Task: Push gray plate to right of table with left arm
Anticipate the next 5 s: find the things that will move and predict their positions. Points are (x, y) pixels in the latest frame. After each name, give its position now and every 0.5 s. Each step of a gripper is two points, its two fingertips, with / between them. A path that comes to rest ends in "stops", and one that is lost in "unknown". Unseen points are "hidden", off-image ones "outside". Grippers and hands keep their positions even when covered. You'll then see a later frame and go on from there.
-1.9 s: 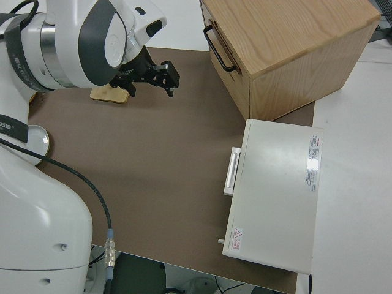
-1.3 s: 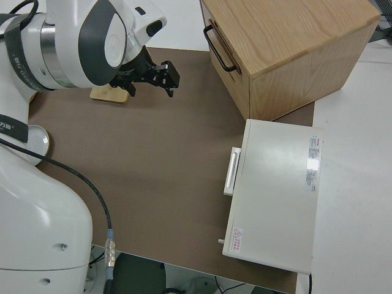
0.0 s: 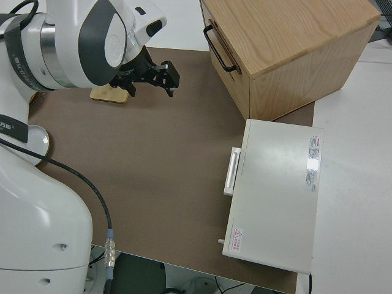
gray plate: (28, 147) (28, 147) (28, 147) (28, 147) (28, 147) (28, 147) (28, 147) (36, 149) (48, 151) (63, 153) (85, 157)
left gripper: outside outside outside (12, 146)/(6, 151) (12, 146)/(7, 151) (12, 147)/(8, 150) (12, 147)/(9, 150) (20, 149)/(18, 151) (31, 152)/(29, 153) (46, 155)/(44, 157) (67, 161)/(65, 162)

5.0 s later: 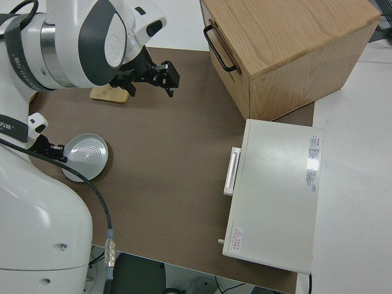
gray plate: (85, 157) (99, 161) (113, 165) (119, 166) (126, 167) stops
left gripper: (67, 161)/(65, 162) (80, 166)/(78, 167) (94, 170)/(92, 171) (100, 172)/(98, 173) (106, 174)/(104, 175) (110, 173)/(103, 176) (114, 171)/(96, 176) (101, 159)/(79, 164) outside outside outside

